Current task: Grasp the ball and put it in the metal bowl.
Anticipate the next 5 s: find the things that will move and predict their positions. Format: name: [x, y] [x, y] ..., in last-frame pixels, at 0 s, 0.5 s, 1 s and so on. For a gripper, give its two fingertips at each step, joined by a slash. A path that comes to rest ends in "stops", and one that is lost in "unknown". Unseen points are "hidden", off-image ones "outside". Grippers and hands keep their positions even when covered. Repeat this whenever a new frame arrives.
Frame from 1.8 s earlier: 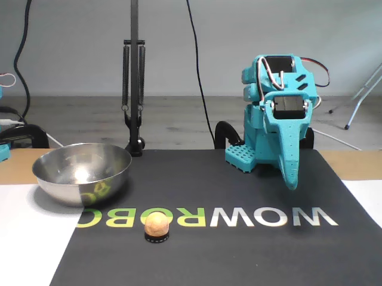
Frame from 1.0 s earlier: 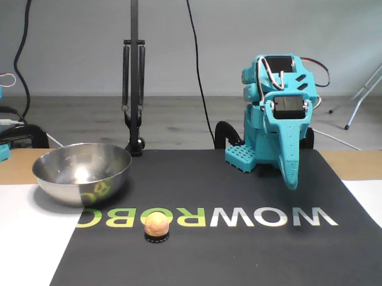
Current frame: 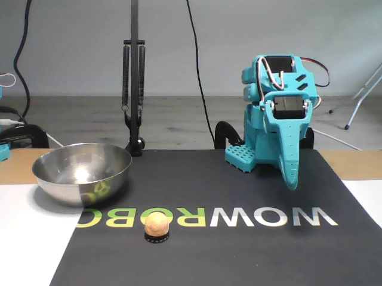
gripper: [292, 185]/[292, 185] [292, 185]/[292, 185] [292, 185]/[292, 185] [292, 185]/[292, 185] [290, 180]/[290, 180] [273, 149]/[273, 149] [268, 180]/[268, 180] [266, 203]/[266, 203] [266, 197]/[266, 197] [248, 170]/[248, 170] [216, 185]/[216, 185]

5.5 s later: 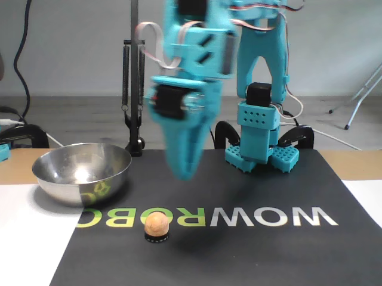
gripper: [185, 180]/[185, 180] [169, 188]/[169, 188] [162, 189]/[162, 189] [159, 189]/[159, 189] [162, 199]/[162, 199] [157, 203]/[157, 203] [161, 210]/[161, 210] [165, 217]/[165, 217] [166, 222]/[166, 222] [168, 219]/[168, 219] [169, 213]/[169, 213]

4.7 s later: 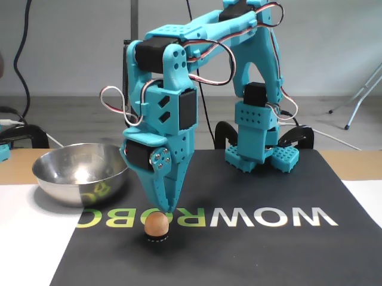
gripper: [169, 213]/[169, 213] [168, 214]/[161, 218] [168, 214]/[152, 225] [168, 214]/[152, 225] [168, 214]/[152, 225] [168, 214]/[144, 230] [169, 214]/[141, 232] [167, 215]/[139, 233] [166, 221]/[138, 238] stops

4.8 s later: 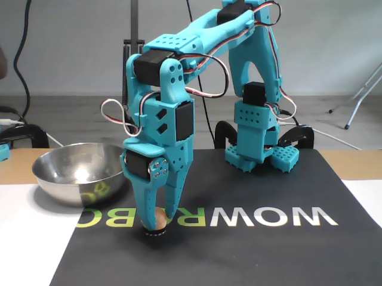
orange ball with black cap base: [155, 222] [155, 220] [155, 220] [153, 220] [159, 219] [159, 219] [160, 218] [160, 218] [161, 217] [163, 216] [158, 207]
gripper: [169, 221]/[141, 239] [170, 221]/[142, 240] [171, 219]/[133, 245] [166, 214]/[127, 238] [169, 210]/[131, 234] [168, 210]/[131, 234] [171, 211]/[135, 235] [171, 211]/[135, 235] [171, 212]/[144, 230] [172, 212]/[145, 230] [167, 202]/[139, 220]

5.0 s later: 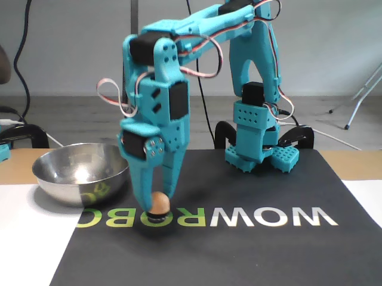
orange ball with black cap base: [158, 207] [155, 176] [154, 172] [136, 164] [115, 156] [98, 158] [93, 161] [88, 164] stops
gripper: [167, 202]/[139, 220] [164, 173]/[134, 184] [163, 170]/[133, 179] [151, 165]/[119, 173] [126, 155]/[91, 159] [109, 160]/[73, 164] [98, 164]/[62, 167] stops

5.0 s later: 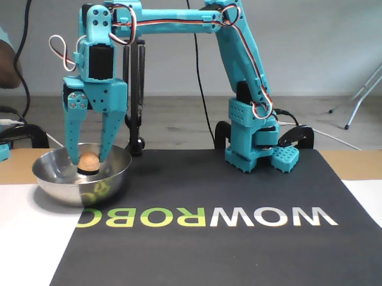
orange ball with black cap base: [88, 163] [88, 163] [84, 169] [80, 174] [77, 179] stops
gripper: [98, 164]/[61, 167] [98, 164]/[61, 167] [98, 162]/[49, 166] [98, 162]/[49, 166] [98, 163]/[50, 166] [97, 162]/[96, 162] [98, 162]/[97, 162] [122, 159]/[122, 159] [180, 161]/[180, 162] [250, 180]/[250, 180] [295, 187]/[295, 188]

